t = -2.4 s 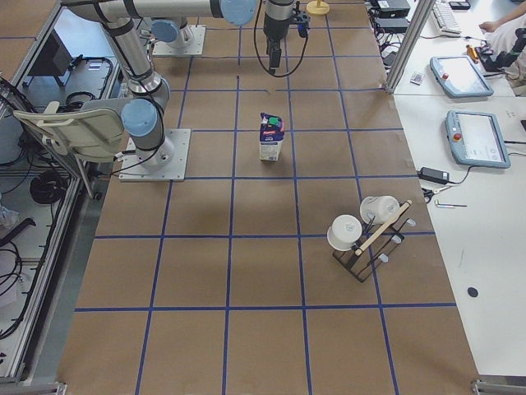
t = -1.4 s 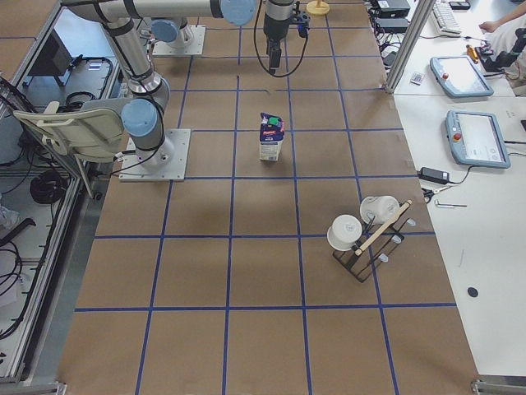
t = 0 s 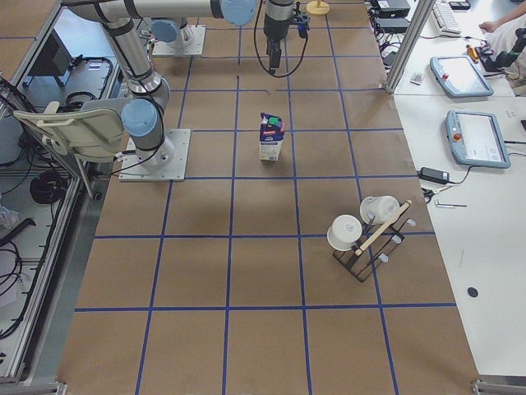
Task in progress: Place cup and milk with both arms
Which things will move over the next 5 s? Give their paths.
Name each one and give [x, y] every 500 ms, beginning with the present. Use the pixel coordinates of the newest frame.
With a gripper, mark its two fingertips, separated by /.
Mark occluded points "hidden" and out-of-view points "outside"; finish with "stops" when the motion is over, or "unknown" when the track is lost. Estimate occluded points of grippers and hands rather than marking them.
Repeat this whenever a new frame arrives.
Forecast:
right gripper: [273, 74]/[273, 67] [274, 76]/[274, 69] [279, 89]/[279, 82] [286, 105]/[285, 98] [286, 120]/[286, 112] [280, 131]/[280, 123] [277, 134]/[277, 125] stops
left gripper: outside outside outside outside outside [266, 12]/[273, 6] [269, 22]/[275, 16] [272, 24]/[277, 19] [275, 25]/[278, 21] [275, 34]/[278, 31] [259, 59]/[261, 56]

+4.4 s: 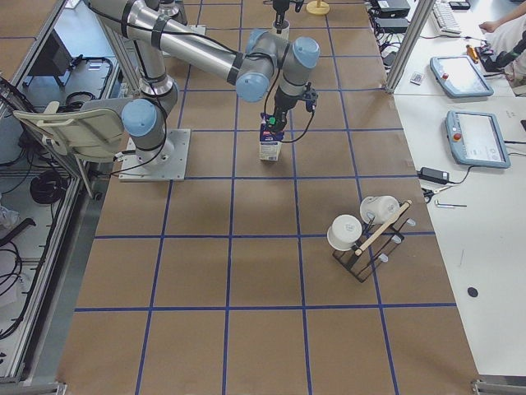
blue and white milk carton: [271, 137] [272, 139] [278, 134] [277, 124] [273, 111] [263, 98] [255, 92] [251, 91] stops
white cup: [281, 31] hidden [241, 83] stops
right gripper: [275, 134]/[275, 127] [276, 133]/[276, 128] [282, 126]/[282, 122] [281, 115]/[281, 111] [277, 102]/[277, 98] [267, 88]/[267, 84] [260, 82]/[260, 77] [255, 82]/[255, 77] [256, 81]/[256, 75] [260, 78]/[260, 71] [269, 75]/[269, 69]
left gripper: [278, 30]/[280, 27] [261, 56]/[264, 52] [243, 73]/[248, 69] outside outside outside outside outside outside outside outside

